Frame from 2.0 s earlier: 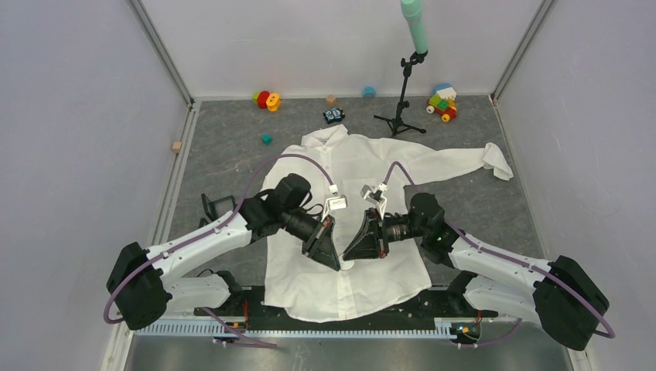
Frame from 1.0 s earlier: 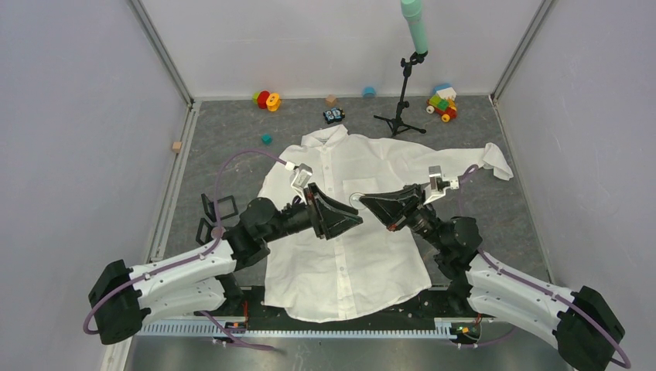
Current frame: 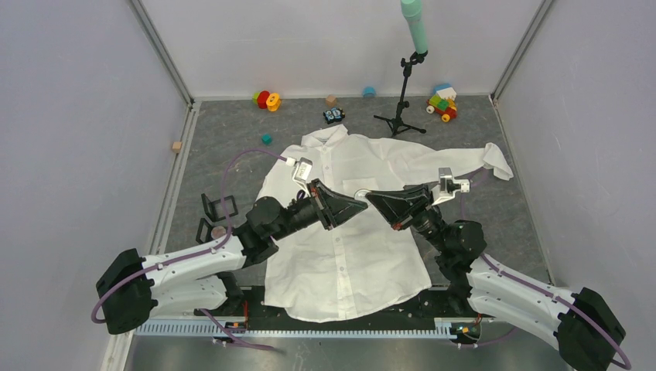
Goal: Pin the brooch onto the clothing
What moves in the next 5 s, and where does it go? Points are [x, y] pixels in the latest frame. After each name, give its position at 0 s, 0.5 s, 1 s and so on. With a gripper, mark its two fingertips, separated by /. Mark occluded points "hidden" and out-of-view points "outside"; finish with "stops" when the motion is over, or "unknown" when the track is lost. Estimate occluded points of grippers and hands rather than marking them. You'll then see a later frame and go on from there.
white round brooch: [362, 196] [365, 203] [360, 219] [361, 221] [361, 222] [358, 221] [355, 219] [352, 225] [344, 217] [332, 186] [321, 157]
robot's left gripper: [366, 203]/[367, 204] [367, 209]/[367, 209] [360, 226]/[360, 226] [360, 229]/[360, 229] [361, 230]/[361, 230] [360, 230]/[360, 230] [357, 229]/[357, 229] [356, 235]/[356, 235] [344, 228]/[344, 228] [335, 173]/[335, 173] [320, 163]/[320, 163]
robot's right gripper: [367, 193]/[367, 193] [367, 203]/[372, 188] [364, 212]/[370, 197] [364, 225]/[363, 214] [362, 224]/[362, 218] [361, 220]/[361, 218] [356, 219]/[356, 218] [356, 226]/[358, 220] [373, 196]/[385, 184] [377, 195]/[393, 188] [350, 209]/[361, 202]

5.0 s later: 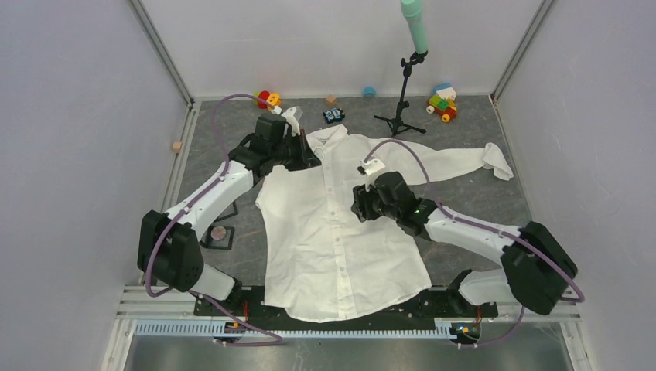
white round brooch: [321, 157] [321, 158] [322, 159] [322, 162] [321, 167] [321, 171] [321, 171] [323, 178] [328, 187] [333, 197] [335, 201]
robot's left gripper: [320, 163]/[320, 163] [323, 168]/[323, 168] [322, 167]/[322, 167] [321, 170]/[321, 170] [320, 180]/[320, 180] [319, 179]/[319, 179] [319, 178]/[319, 178] [323, 186]/[323, 186] [329, 204]/[329, 204] stops
robot's right gripper: [352, 207]/[364, 201] [335, 197]/[345, 192] [341, 199]/[348, 195] [345, 197]/[345, 197] [344, 198]/[347, 196] [339, 194]/[347, 191] [343, 192]/[345, 192] [346, 198]/[346, 198] [345, 196]/[345, 196] [336, 197]/[336, 197] [335, 200]/[335, 200]

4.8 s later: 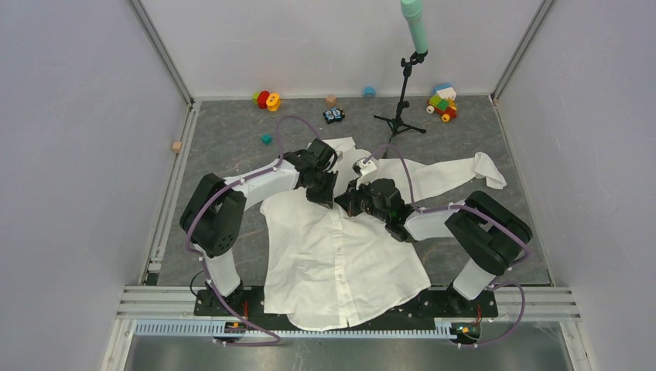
white round brooch: [335, 201] [335, 201] [336, 202] [336, 202] hidden hidden hidden [344, 200] [347, 206] [350, 223] [349, 227]
white shirt: [353, 233] [353, 233] [353, 233] [353, 233] [353, 233] [353, 233] [353, 234] [354, 236] [354, 242] [353, 255] [353, 256]
robot's left gripper: [331, 207]/[331, 207] [332, 207]/[332, 207] [333, 207]/[333, 207] [333, 207]/[333, 207] [334, 207]/[334, 207] [334, 207]/[334, 207] [336, 205]/[336, 205] [342, 205]/[342, 205] [342, 213]/[342, 213] [344, 230]/[344, 230] [345, 234]/[345, 234]
robot's right gripper: [335, 198]/[335, 198] [335, 201]/[335, 201] [333, 198]/[341, 192] [336, 207]/[344, 200] [338, 208]/[340, 207] [336, 208]/[336, 208] [336, 209]/[337, 208] [348, 217]/[363, 197] [360, 224]/[370, 199] [357, 240]/[358, 216] [353, 235]/[353, 221]

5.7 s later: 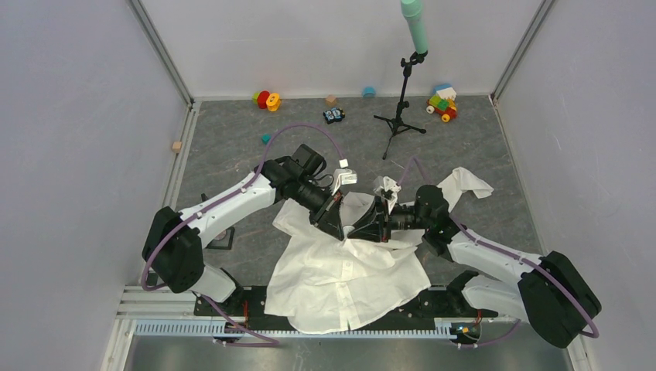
robot's left gripper: [344, 238]/[344, 238] [343, 239]/[343, 239] [342, 236]/[342, 236] [344, 231]/[344, 231] [345, 229]/[345, 229] [345, 227]/[345, 227] [336, 221]/[341, 228] [312, 197]/[330, 206] [235, 215]/[258, 199] [213, 241]/[230, 221] [213, 237]/[225, 222]
robot's right gripper: [348, 233]/[348, 231] [347, 233]/[347, 231] [346, 229]/[346, 227] [348, 224]/[349, 222] [349, 221]/[350, 220] [351, 220]/[352, 218] [358, 217]/[367, 206] [365, 212]/[384, 197] [389, 192]/[416, 181] stops

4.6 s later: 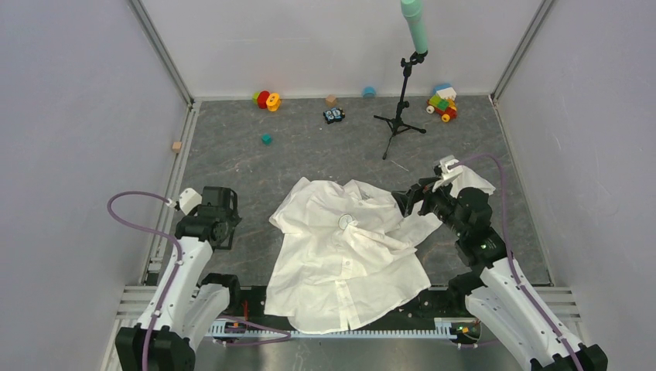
copper-faced round brooch: hidden hidden hidden hidden [222, 231] hidden hidden [224, 229] hidden hidden [289, 216]
robot's left gripper: [212, 241]/[228, 222] [213, 236]/[224, 223] [211, 236]/[222, 223] [215, 232]/[222, 225] [217, 227]/[219, 224] [215, 237]/[227, 222] [215, 234]/[227, 221] [217, 232]/[226, 222] [215, 228]/[224, 218] [242, 219]/[252, 212] [296, 215]/[305, 210]
robot's right gripper: [393, 191]/[417, 180] [392, 193]/[416, 182] [391, 194]/[415, 182] [391, 195]/[415, 183] [391, 196]/[414, 184] [389, 198]/[413, 186] [389, 198]/[413, 186] [389, 198]/[413, 186] [389, 199]/[412, 186] [385, 203]/[406, 189] [366, 223]/[379, 208]

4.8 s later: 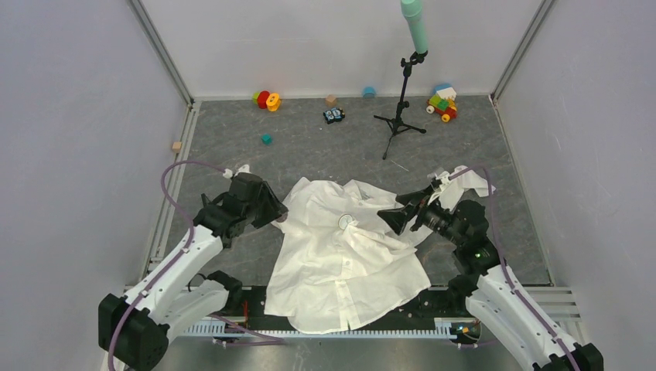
copper-faced round brooch: [281, 215] [303, 218] [325, 221] [330, 223] [331, 224] [332, 223] [335, 223] [330, 221] [323, 219] [326, 228] [338, 245]
robot's left gripper: [275, 214]/[286, 209] [324, 219]/[332, 215] [328, 219]/[335, 214] [327, 220]/[333, 214] [325, 220]/[331, 215] [322, 224]/[333, 212] [326, 225]/[333, 216] [332, 222]/[332, 222] [319, 215]/[319, 215] [322, 227]/[322, 227] [333, 244]/[333, 244]
robot's right gripper: [378, 212]/[394, 198] [348, 237]/[358, 222] [337, 234]/[346, 224] [332, 225]/[339, 219] [333, 220]/[333, 220] [337, 217]/[337, 217] [338, 223]/[338, 223] [336, 230]/[336, 230] [335, 237]/[350, 215] [337, 242]/[343, 214] [338, 246]/[337, 234]

